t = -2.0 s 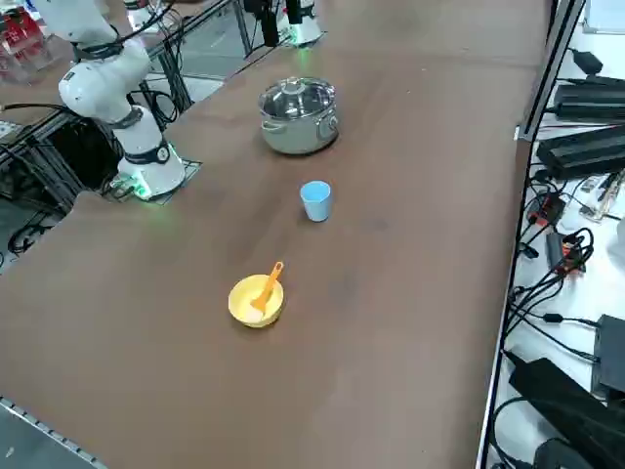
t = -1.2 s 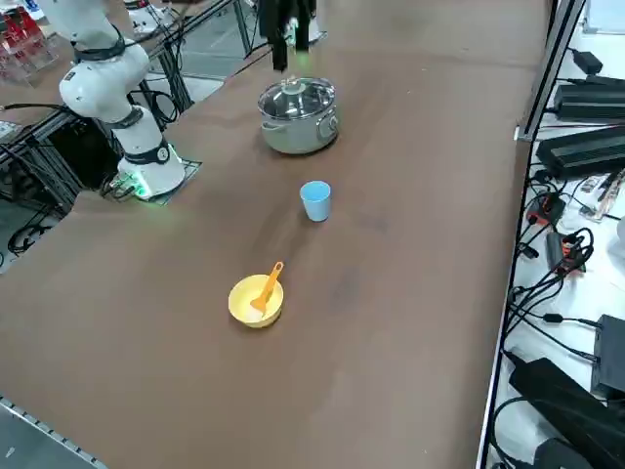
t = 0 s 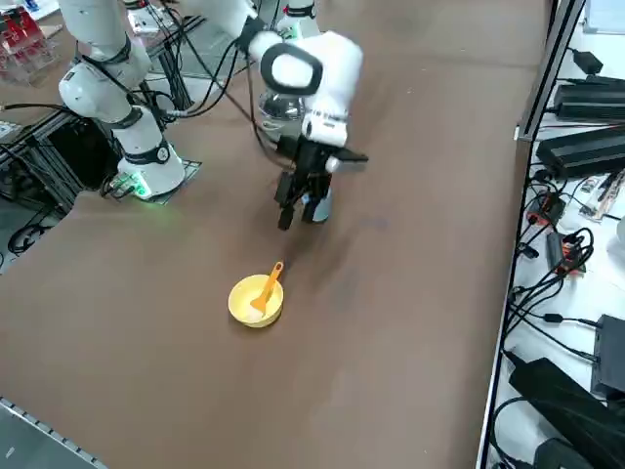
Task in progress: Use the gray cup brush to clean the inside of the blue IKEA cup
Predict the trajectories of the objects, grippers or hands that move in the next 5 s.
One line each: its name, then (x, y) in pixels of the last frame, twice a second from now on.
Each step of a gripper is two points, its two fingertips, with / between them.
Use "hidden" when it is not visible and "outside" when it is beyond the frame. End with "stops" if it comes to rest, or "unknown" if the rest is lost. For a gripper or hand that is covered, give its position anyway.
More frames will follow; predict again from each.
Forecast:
orange brush with white bristles: (265, 294) (265, 294) (265, 294) (265, 294) (265, 294) (265, 294) (265, 294) (265, 294) (271, 284) (278, 274) (284, 264)
gripper: (282, 229)/(306, 224) (270, 256)/(295, 252) (265, 267)/(288, 266) (263, 269)/(281, 268) (264, 270)/(280, 271) (267, 271)/(283, 271) (267, 273)/(281, 273) (269, 274)/(279, 274) (273, 275)/(274, 275) (282, 269)/(283, 269) (289, 238)/(290, 238)

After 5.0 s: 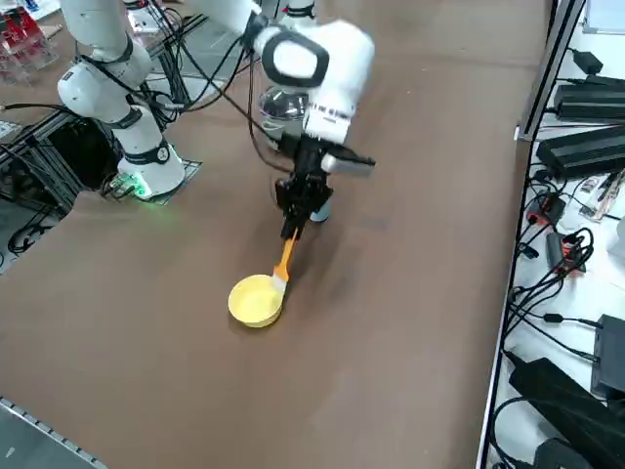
orange brush with white bristles: (284, 264) (297, 224) (310, 184) (318, 157) (314, 165) (311, 174) (312, 181) (315, 189) (315, 186) (314, 185) (310, 187)
gripper: (289, 238)/(290, 238) (299, 184)/(301, 184) (316, 132)/(317, 132) (318, 141)/(319, 141) (314, 154)/(315, 153) (309, 158)/(310, 157) (312, 166)/(313, 165) (315, 172)/(316, 172) (319, 169)/(320, 168) (312, 165)/(313, 165) (309, 168)/(310, 168)

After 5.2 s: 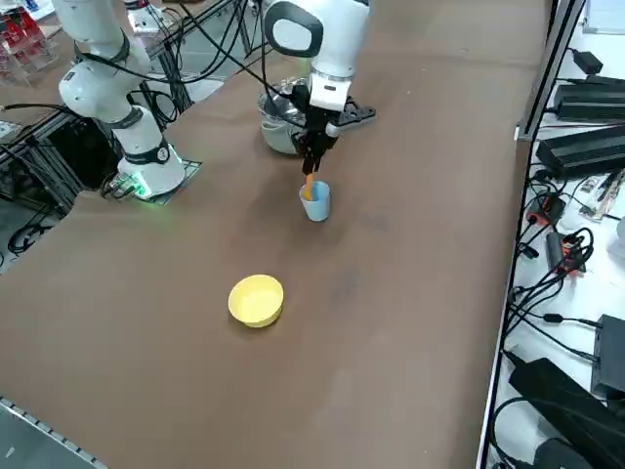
gripper: (309, 172)/(310, 172) (320, 171)/(321, 171) (324, 169)/(325, 168) (316, 167)/(317, 167) (311, 170)/(312, 170) (312, 175)/(313, 175) (324, 174)/(325, 174) (328, 168)/(329, 168) (319, 167)/(320, 167) (312, 174)/(313, 174) (316, 178)/(317, 177)

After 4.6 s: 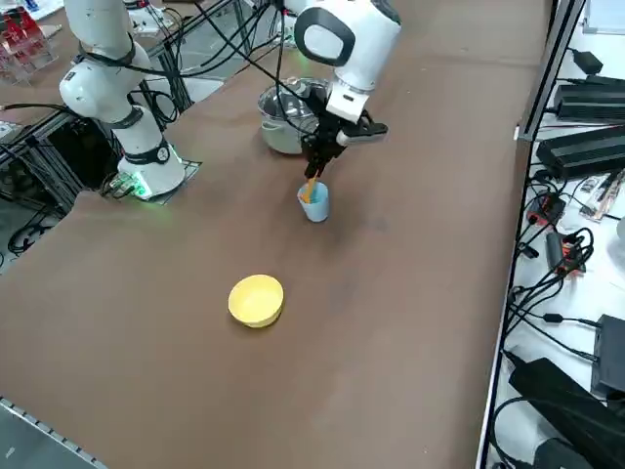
orange brush with white bristles: (308, 191) (315, 189) (322, 187) (325, 186) (317, 189) (309, 192) (299, 201) (290, 209) (281, 217) (267, 249) (253, 280)
gripper: (312, 176)/(313, 176) (319, 177)/(320, 177) (329, 173)/(330, 173) (328, 169)/(329, 169) (316, 171)/(317, 171) (313, 176)/(314, 175) (331, 164)/(332, 164) (320, 164)/(321, 164) (289, 194)/(290, 194) (269, 234)/(270, 234) (257, 258)/(258, 258)

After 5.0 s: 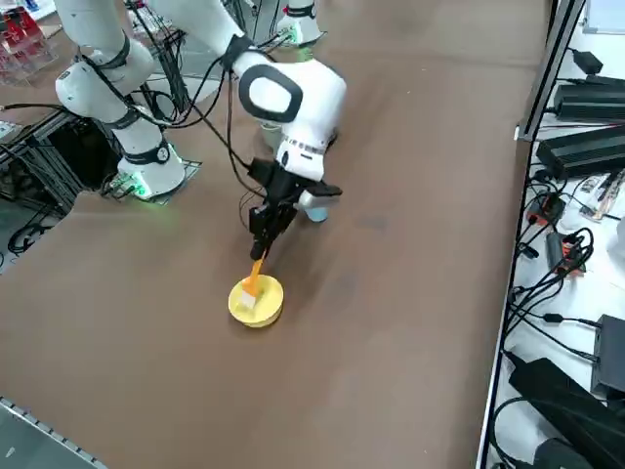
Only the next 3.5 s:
orange brush with white bristles: (253, 280) (253, 288) (255, 292) (259, 293) stops
gripper: (257, 258)/(258, 258) (254, 268)/(256, 267) (251, 273)/(264, 269) (257, 258)/(281, 252) (269, 239)/(294, 228) (293, 178)/(318, 161) (294, 115)/(320, 93) (278, 69)/(305, 46)

